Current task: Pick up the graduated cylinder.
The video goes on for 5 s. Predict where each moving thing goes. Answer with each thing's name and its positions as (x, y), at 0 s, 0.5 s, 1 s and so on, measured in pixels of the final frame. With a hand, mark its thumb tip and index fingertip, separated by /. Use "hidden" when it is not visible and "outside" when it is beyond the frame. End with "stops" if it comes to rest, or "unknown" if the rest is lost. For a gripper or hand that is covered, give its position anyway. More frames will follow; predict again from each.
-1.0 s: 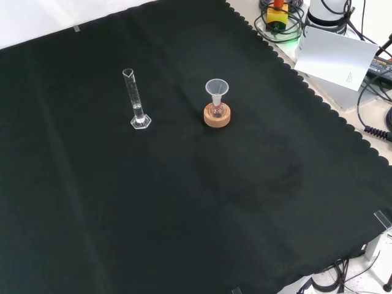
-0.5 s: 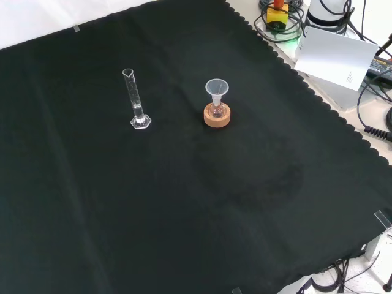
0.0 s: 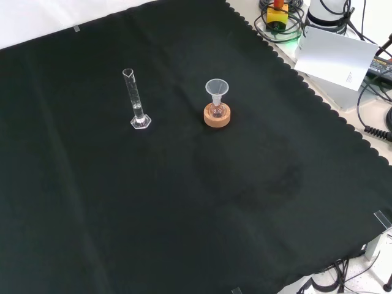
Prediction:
white five-fingered robot hand: outside outside outside outside (141, 30)/(100, 20) (143, 43)/(102, 36) (146, 58)/(105, 53) (148, 71)/(109, 66) (147, 79)/(109, 76) (149, 86)/(112, 85) (149, 90)/(113, 90)

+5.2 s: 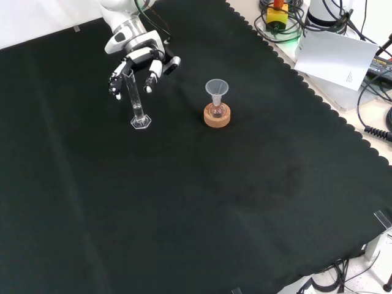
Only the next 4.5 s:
clear graduated cylinder: (135, 100) (135, 100) (135, 100) (135, 100) (135, 100) (136, 99) (136, 97) (137, 94) (142, 86) (149, 73)
white five-fingered robot hand: (149, 91)/(113, 91) (148, 95)/(114, 95) (147, 98)/(114, 98) (147, 100)/(115, 100) (146, 101)/(118, 102) (145, 101)/(121, 102) (145, 101)/(125, 102) (145, 99)/(129, 100) (150, 92)/(134, 93) (158, 80)/(141, 81)

